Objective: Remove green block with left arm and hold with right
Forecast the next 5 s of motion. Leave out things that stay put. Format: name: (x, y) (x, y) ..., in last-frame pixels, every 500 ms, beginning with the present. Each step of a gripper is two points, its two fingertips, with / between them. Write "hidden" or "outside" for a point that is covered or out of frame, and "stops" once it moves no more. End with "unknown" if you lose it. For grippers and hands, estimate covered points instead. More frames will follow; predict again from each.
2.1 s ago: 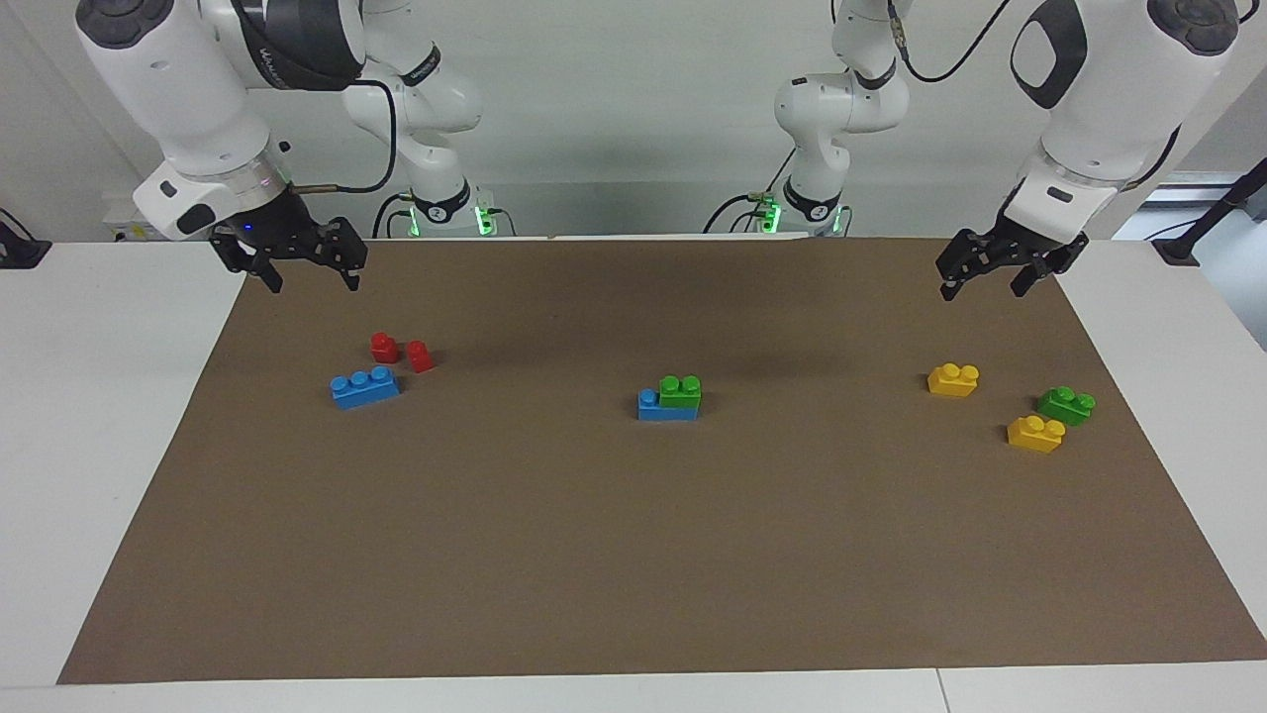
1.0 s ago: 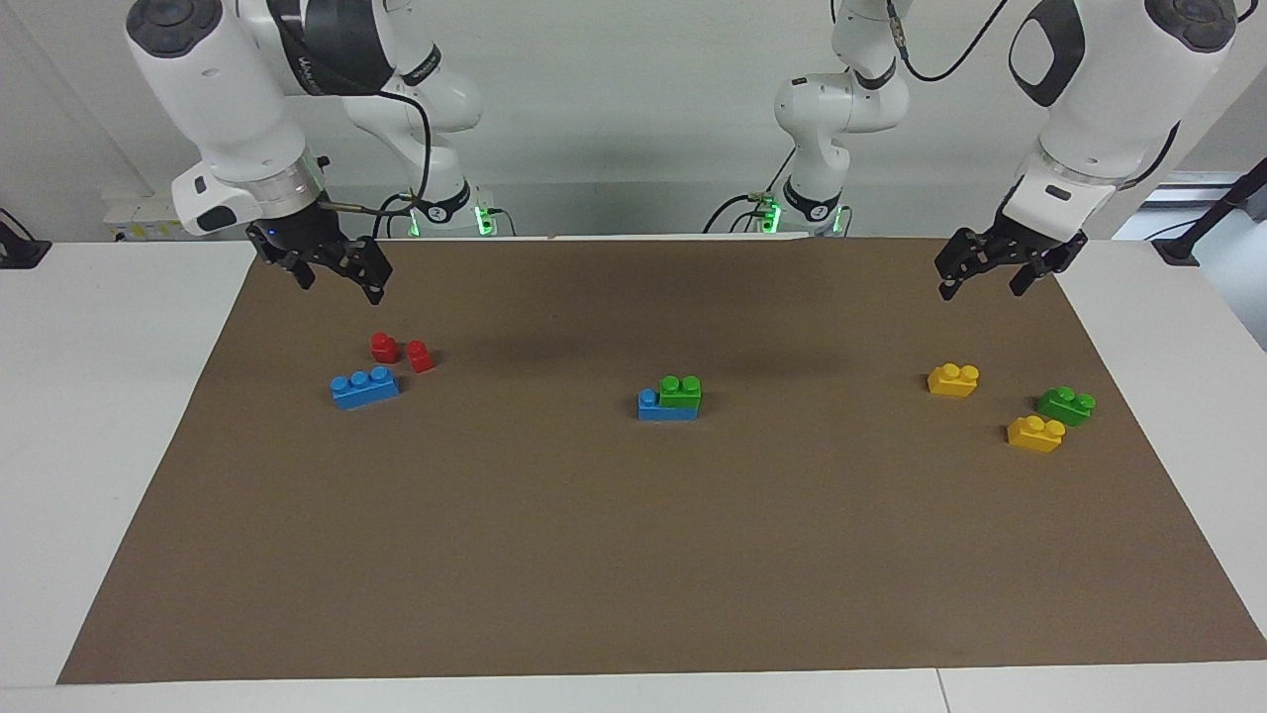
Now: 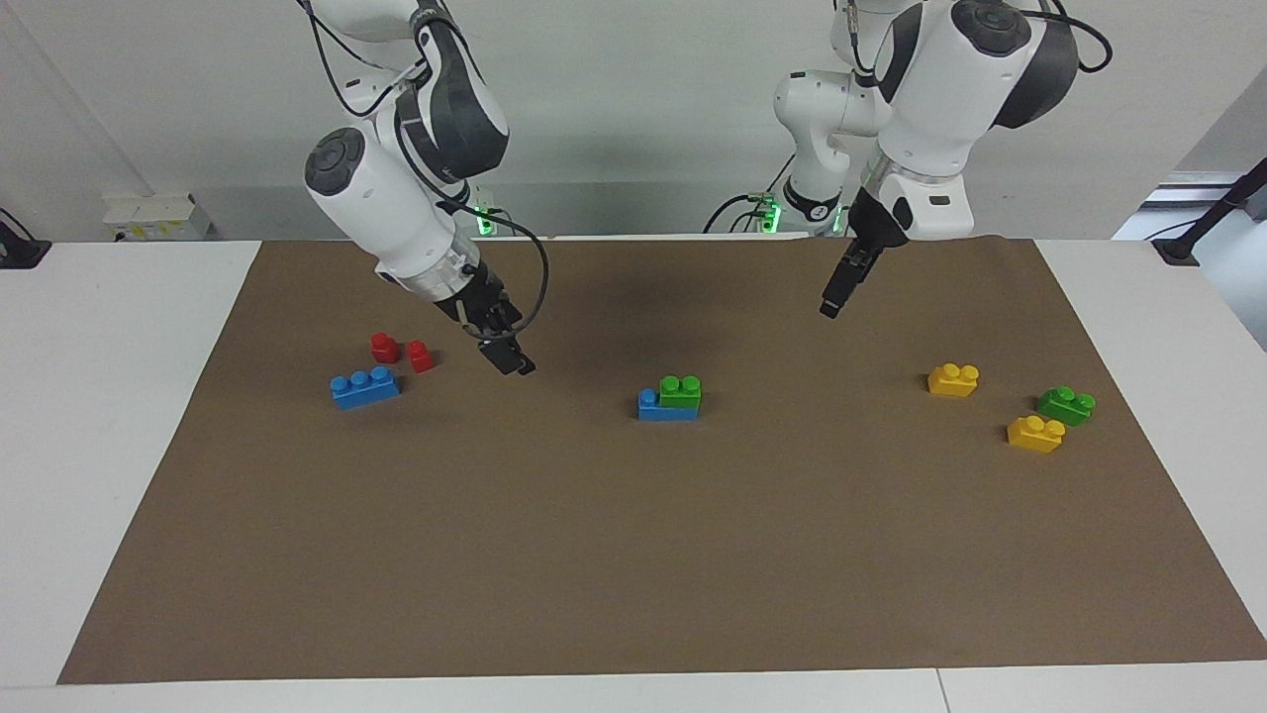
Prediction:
green block: (679, 392) (679, 392) (679, 392) (679, 392) (679, 392) (679, 391) (678, 388) (676, 387) (675, 387) (709, 378) (781, 374)
long blue block: (667, 406) (667, 406) (667, 406) (667, 406) (667, 406) (667, 404) (667, 401) (667, 402) (667, 405) (662, 406) (600, 414)
robot's left gripper: (832, 313)/(857, 276) (764, 315)/(769, 273) (713, 345)/(704, 300) (697, 377)/(683, 334) (695, 397)/(681, 355) (696, 409)/(680, 367) (697, 415)/(681, 373) (692, 410)/(683, 382) (685, 402)/(681, 387) (715, 391)/(710, 376) (783, 388)/(778, 371)
robot's right gripper: (516, 323)/(528, 369) (566, 341)/(576, 388) (592, 357)/(600, 402) (614, 377)/(621, 422) (635, 381)/(642, 425) (643, 386)/(650, 424) (646, 399)/(650, 415) (645, 402)/(648, 418) (643, 404)/(646, 420) (644, 405)/(647, 420) (583, 417)/(587, 434)

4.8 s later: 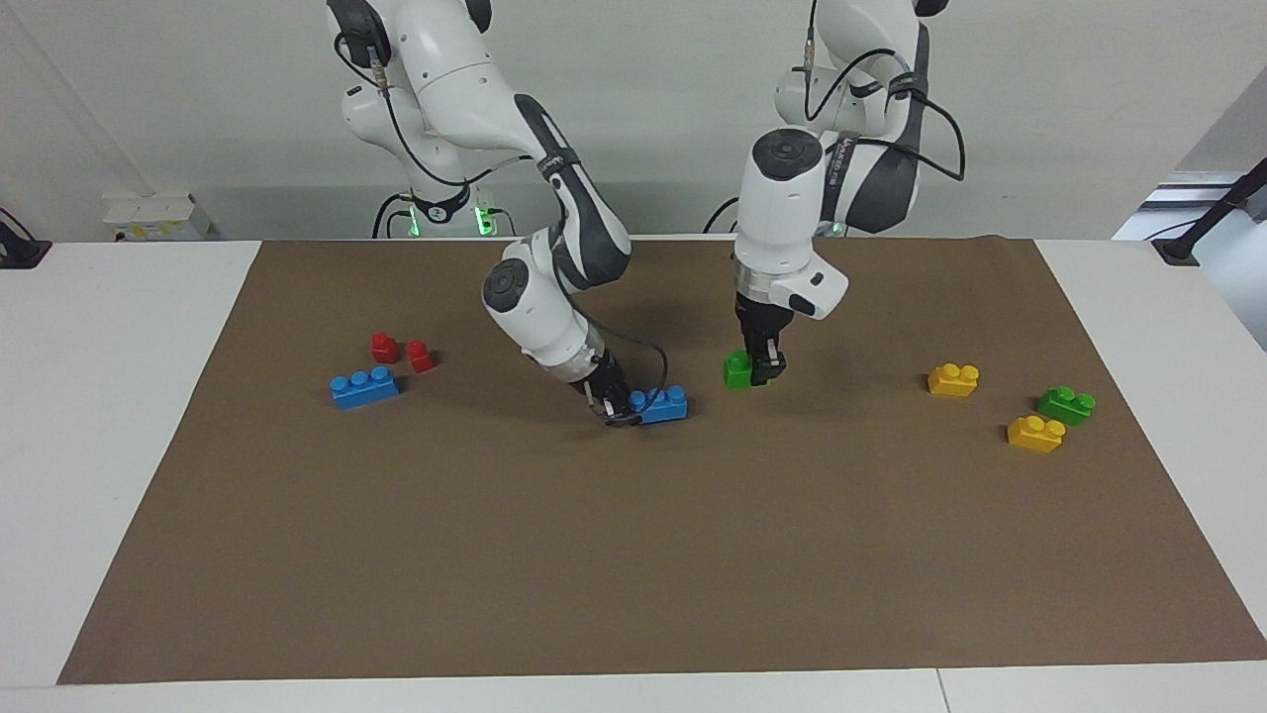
green block: (746, 368) (824, 381) (898, 395) (950, 414) (956, 444) (960, 453) stops
long blue block: (657, 406) (529, 423) (434, 435) (426, 433) stops
robot's left gripper: (759, 384)/(753, 368) (823, 398)/(820, 380) (911, 411)/(909, 394) (969, 432)/(969, 416) (967, 460)/(966, 443) (970, 470)/(970, 455) (973, 483)/(974, 444) (980, 476)/(989, 432) (975, 431)/(1002, 391) (981, 345)/(1039, 323) (964, 279)/(1027, 268)
robot's right gripper: (633, 406)/(637, 422) (483, 435)/(485, 453) (414, 435)/(414, 453) (403, 434)/(403, 452) (398, 422)/(397, 460) (372, 385)/(376, 431) (313, 340)/(355, 365) (316, 280)/(382, 283) (296, 285)/(366, 283) (292, 283)/(362, 282) (286, 280)/(358, 278)

